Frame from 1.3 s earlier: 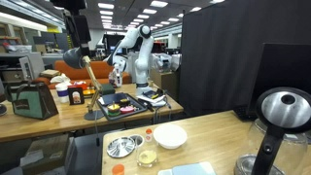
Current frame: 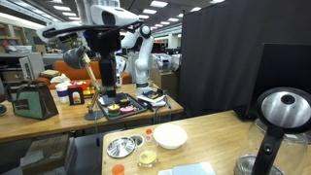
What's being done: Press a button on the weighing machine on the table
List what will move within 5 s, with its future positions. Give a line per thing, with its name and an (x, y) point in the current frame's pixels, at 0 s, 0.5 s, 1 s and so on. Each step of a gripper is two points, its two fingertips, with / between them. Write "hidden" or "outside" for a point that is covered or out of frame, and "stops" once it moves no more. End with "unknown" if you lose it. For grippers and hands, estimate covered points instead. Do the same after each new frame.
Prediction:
gripper: (113, 96)/(113, 83) (128, 140)/(134, 122) (131, 148)/(135, 140) (143, 140)/(143, 140) (146, 124)/(146, 124) (148, 147)/(148, 147) (146, 166)/(146, 166) (146, 165)/(147, 165) outside outside outside

